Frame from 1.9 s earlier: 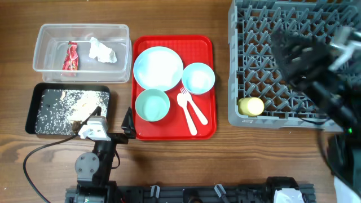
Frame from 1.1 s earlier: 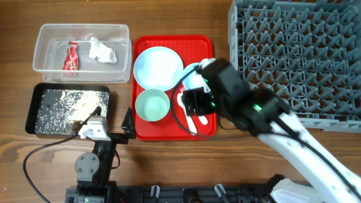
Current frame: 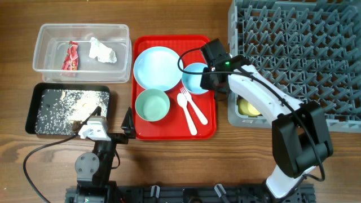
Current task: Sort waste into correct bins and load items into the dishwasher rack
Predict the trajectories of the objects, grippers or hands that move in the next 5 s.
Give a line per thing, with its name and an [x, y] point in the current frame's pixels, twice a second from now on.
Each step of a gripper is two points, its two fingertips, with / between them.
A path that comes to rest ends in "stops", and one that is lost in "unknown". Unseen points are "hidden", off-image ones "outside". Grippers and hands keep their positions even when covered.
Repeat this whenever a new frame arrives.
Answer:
small light blue bowl: [198, 78] [198, 78] [198, 78] [199, 75] [200, 70] [239, 61] [286, 55] [282, 56] [278, 58] [263, 63] [249, 80]
robot's right gripper: [208, 83]/[217, 85] [205, 82]/[218, 85] [206, 82]/[215, 84] [212, 87]/[213, 87] [217, 74]/[217, 74] [265, 67]/[266, 67] [299, 62]/[299, 62] [282, 57]/[283, 57] [284, 57]/[284, 57] [266, 65]/[268, 65] [236, 86]/[245, 82]

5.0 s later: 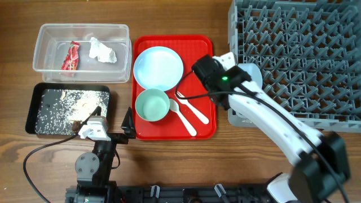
green bowl: [152, 105] [153, 106] [153, 106] [159, 102] [170, 87] [225, 45] [278, 24] [278, 28] [268, 35] [258, 42] [249, 47]
robot's right gripper: [236, 86]/[245, 82] [165, 107]/[175, 104] [167, 106]/[172, 106] [171, 107]/[171, 107] [177, 94]/[177, 94] [250, 48]/[250, 48] [292, 27]/[292, 27] [286, 26]/[286, 26] [256, 39]/[259, 38] [239, 54]/[247, 48] [194, 77]/[208, 73]

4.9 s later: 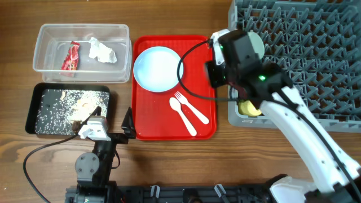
light blue plate: [158, 69] [158, 69] [158, 69] [158, 69] [158, 69] [160, 69] [188, 65] [269, 43] [280, 43] [289, 45] [284, 50]
white plastic fork: [192, 108] [192, 108] [192, 108] [192, 108] [192, 108] [193, 109] [197, 113] stops
robot's right gripper: [203, 70]/[217, 65] [170, 103]/[186, 96] [169, 103]/[185, 97] [167, 85]/[182, 82] [179, 79]/[189, 80] [182, 79]/[185, 79] [199, 53]/[200, 53] [322, 58]/[322, 58] [315, 46]/[316, 46] [299, 39]/[299, 38] [276, 41]/[286, 37]

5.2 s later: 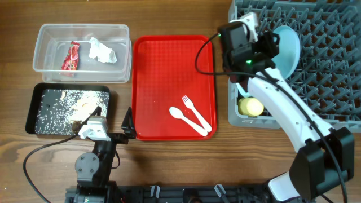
white plastic spoon: [188, 121] [188, 121] [188, 121] [188, 121] [188, 121] [188, 121] [202, 105] [241, 87] [281, 80] [268, 88] [268, 87]
robot's right gripper: [261, 43]/[276, 37] [210, 78]/[229, 71] [174, 114]/[190, 103] [174, 110]/[191, 99] [182, 116]/[191, 108] [186, 121]/[191, 116] [183, 105]/[185, 104] [253, 78]/[256, 78] [284, 71]/[286, 71] [250, 71]/[263, 71] [188, 113]/[199, 107]

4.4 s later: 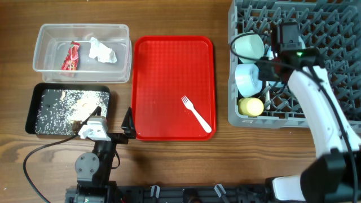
white plastic fork: [196, 114] [196, 114] [196, 114] [202, 112] [228, 103] [254, 94] [270, 89] stops
robot's right gripper: [263, 71]/[275, 71] [187, 110]/[199, 104] [193, 113]/[196, 111] [203, 95]/[205, 94] [276, 66]/[279, 66] [277, 67]/[284, 67] [264, 65]/[285, 65] [253, 83]/[276, 78] [250, 80]/[272, 75] [249, 79]/[272, 74] [246, 79]/[275, 74]

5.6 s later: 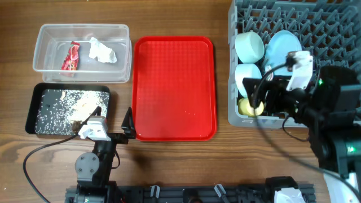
robot's right gripper: [244, 82]/[274, 77] [240, 114]/[270, 96] [236, 120]/[264, 104] [238, 113]/[268, 99] stops

